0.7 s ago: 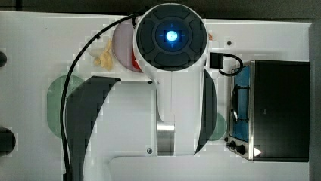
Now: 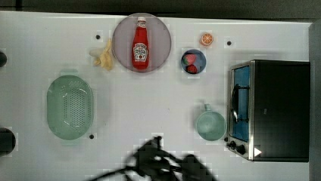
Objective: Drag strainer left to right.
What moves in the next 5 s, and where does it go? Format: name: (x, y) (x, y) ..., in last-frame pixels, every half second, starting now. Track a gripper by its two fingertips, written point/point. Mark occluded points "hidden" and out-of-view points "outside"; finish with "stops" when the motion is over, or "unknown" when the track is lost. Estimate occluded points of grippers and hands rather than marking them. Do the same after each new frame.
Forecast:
green oval strainer: (70, 107) (70, 107) (70, 107) (70, 107) (70, 107) (72, 108) (76, 108) (91, 106) (113, 108) (134, 108) (150, 106)
gripper: outside/(157, 149) (109, 132)/(84, 111) (77, 133)/(61, 114) (76, 130)/(71, 108) (83, 121)/(81, 100) (88, 125)/(87, 105) (95, 120)/(94, 100) (108, 116)/(110, 96) (126, 119)/(127, 99) (148, 116)/(151, 96) (162, 115)/(163, 95)

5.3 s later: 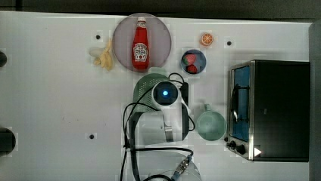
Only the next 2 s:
green oval strainer: (156, 105) (167, 107) (176, 108) (179, 108) (181, 108)
gripper: (169, 115)/(170, 95) (183, 116)/(184, 96) (190, 116)/(189, 96) (195, 115)/(189, 95) (193, 105)/(179, 83)

